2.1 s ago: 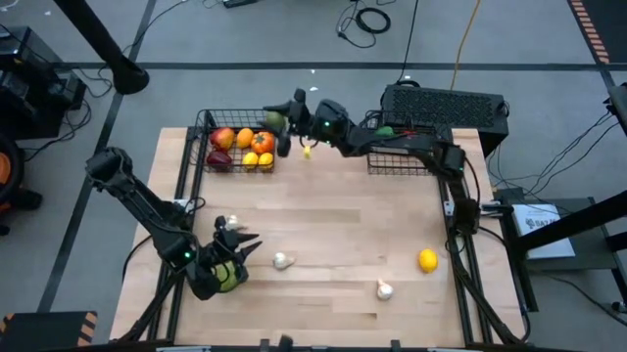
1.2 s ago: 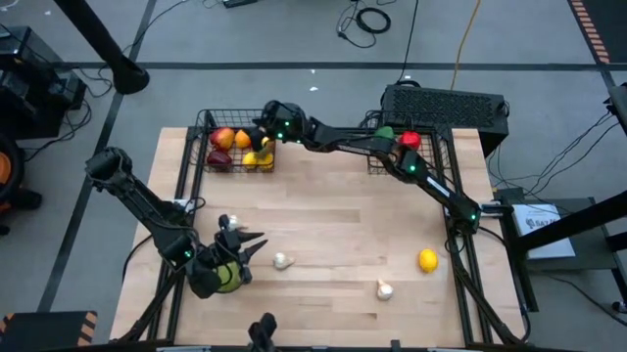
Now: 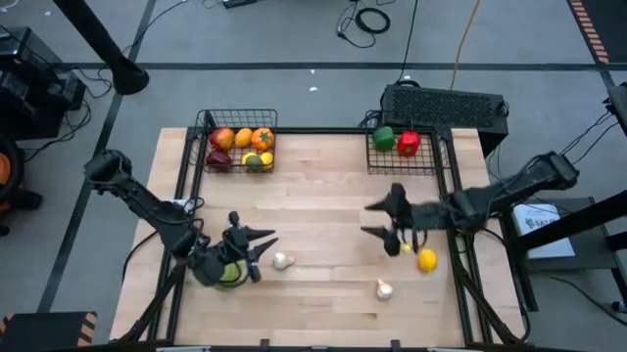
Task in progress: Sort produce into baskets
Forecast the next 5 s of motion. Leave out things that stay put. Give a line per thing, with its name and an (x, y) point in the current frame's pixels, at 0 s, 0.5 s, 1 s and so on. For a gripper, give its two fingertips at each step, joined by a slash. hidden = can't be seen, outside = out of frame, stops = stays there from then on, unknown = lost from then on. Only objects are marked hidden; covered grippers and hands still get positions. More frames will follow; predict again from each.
yellow lemon: (427, 260) hidden hidden hidden (427, 260) hidden hidden hidden hidden (324, 146) (286, 123)
robot's left gripper: (276, 232)/(279, 239) (300, 234)/(302, 241) (303, 230)/(305, 237) (305, 224)/(307, 231) (307, 210)/(309, 217) (309, 201)/(311, 207) (309, 201)/(311, 208) (309, 204)/(311, 210) (301, 200)/(303, 207) (274, 212)/(276, 218) (273, 219)/(274, 226)
robot's right gripper: (360, 226)/(364, 208) (381, 262)/(382, 245) (410, 270)/(415, 252) (420, 269)/(432, 251) (421, 268)/(439, 254) (418, 263)/(437, 250) (414, 269)/(428, 258) (410, 265)/(420, 254) (369, 214)/(377, 200) (312, 147)/(319, 131) (274, 131)/(278, 118)

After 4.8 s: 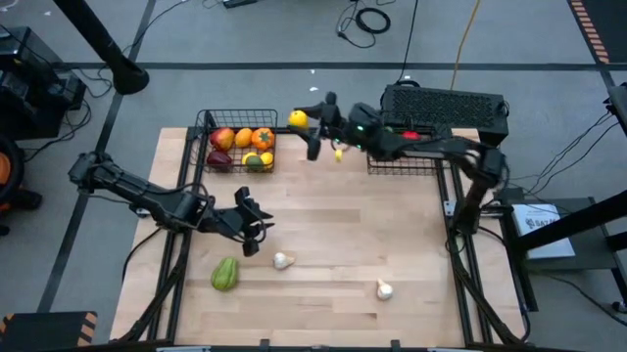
yellow lemon: (298, 119) (267, 129) (264, 137) (260, 145) stops
robot's left gripper: (274, 217)/(275, 224) (273, 224)/(274, 231) (274, 226)/(275, 233) (274, 227)/(275, 235) (274, 226)/(275, 233) (285, 226)/(286, 233) (270, 222)/(273, 228) (237, 220)/(241, 225) (236, 248)/(240, 253) (232, 259)/(236, 264) (235, 256)/(239, 261)
robot's right gripper: (290, 125)/(295, 111) (260, 133)/(263, 121) (254, 135)/(260, 124) (258, 140)/(264, 127) (325, 193)/(329, 175) (343, 256)/(344, 235) (346, 295)/(341, 272) (347, 295)/(342, 273) (343, 288)/(341, 266) (305, 283)/(304, 261) (292, 270)/(291, 250)

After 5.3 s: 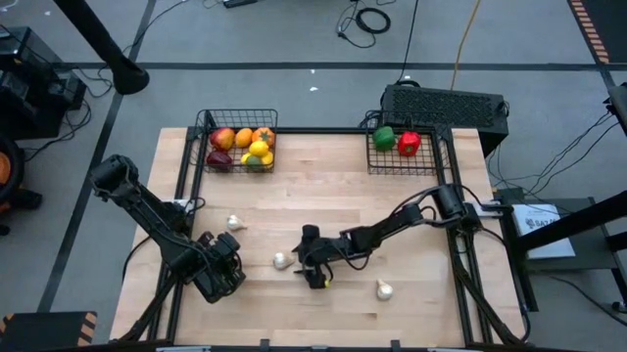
white garlic bulb: (282, 260) (282, 260) (282, 260) (284, 256) (313, 216) hidden hidden hidden hidden hidden (401, 129)
robot's left gripper: (236, 256)/(240, 261) (236, 256)/(240, 261) (237, 254)/(241, 259) (240, 250)/(244, 255) (241, 249)/(245, 254) (240, 247)/(244, 252) (242, 248)/(246, 253) (245, 253)/(249, 258) (244, 257)/(248, 262) (238, 257)/(241, 263) (222, 271)/(227, 275)
robot's right gripper: (294, 271)/(292, 252) (293, 265)/(292, 251) (291, 264)/(290, 255) (292, 260)/(292, 255) (314, 235)/(313, 229) (374, 148)/(377, 143) (396, 117)/(399, 112) (403, 132)/(407, 129) (398, 133)/(408, 124) (366, 189)/(373, 176) (358, 222)/(362, 207)

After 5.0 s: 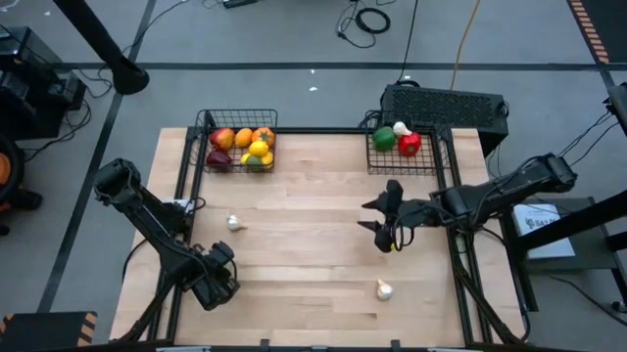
light green chayote: hidden hidden (219, 284) (234, 263) (243, 252) (243, 252) (243, 252) (244, 252) (245, 251) (247, 249) (256, 244)
robot's left gripper: (222, 271)/(227, 275) (214, 257)/(220, 261) (201, 291)/(206, 296) (222, 276)/(226, 281) (233, 258)/(238, 263) (229, 264)/(244, 270) (226, 261)/(249, 270) (231, 256)/(252, 266) (231, 255)/(250, 265) (236, 254)/(249, 262) (243, 251)/(256, 260)

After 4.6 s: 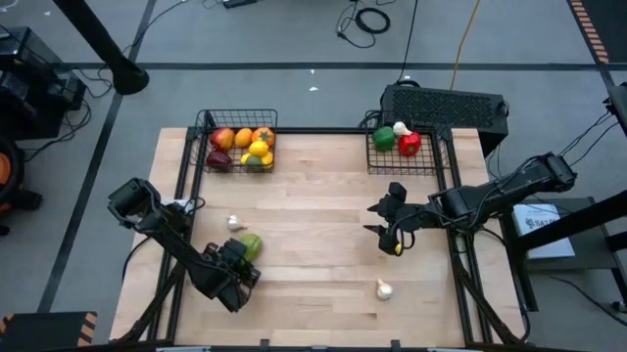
light green chayote: (248, 248) (259, 243) (310, 211) (350, 158) (373, 139) (381, 134) (381, 146) (379, 158) stops
robot's left gripper: (237, 254)/(249, 262) (247, 248)/(260, 258) (296, 212)/(306, 225) (339, 158)/(348, 174) (361, 135)/(370, 148) (375, 134)/(384, 146) (369, 133)/(382, 148) (322, 149)/(334, 171) (292, 196)/(306, 217) (279, 232)/(293, 254) (277, 253)/(289, 277)
robot's right gripper: (364, 226)/(367, 211) (364, 226)/(367, 211) (356, 247)/(354, 228) (366, 268)/(359, 248) (371, 262)/(365, 241) (369, 255)/(364, 234) (373, 252)/(369, 231) (388, 245)/(385, 223) (377, 268)/(375, 248) (401, 293)/(400, 275) (401, 291)/(403, 277)

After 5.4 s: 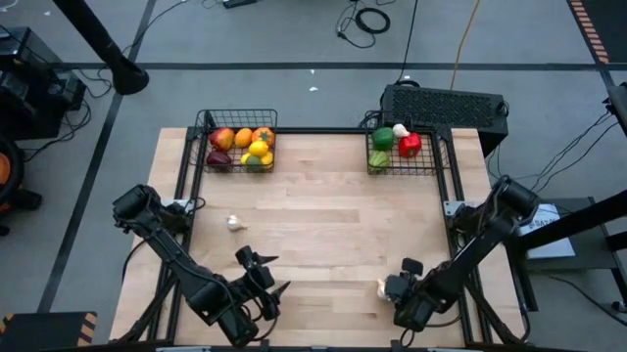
white garlic bulb: (384, 290) (368, 286) (361, 279) (359, 276) (359, 276) (359, 276) (358, 276) (358, 274) (360, 265) (373, 213) (394, 132)
robot's left gripper: (279, 257)/(291, 282) (279, 257)/(291, 282) (278, 259)/(288, 283) (273, 241)/(284, 264) (279, 227)/(289, 249) (280, 223)/(290, 245) stops
robot's right gripper: (394, 299)/(396, 287) (372, 300)/(375, 290) (375, 277)/(377, 267) (374, 280)/(377, 263) (370, 280)/(371, 263) (367, 280)/(368, 267) (366, 278)/(367, 270) (366, 277)/(366, 271) (367, 276)/(367, 271) (367, 220)/(369, 215) (398, 141)/(403, 138)

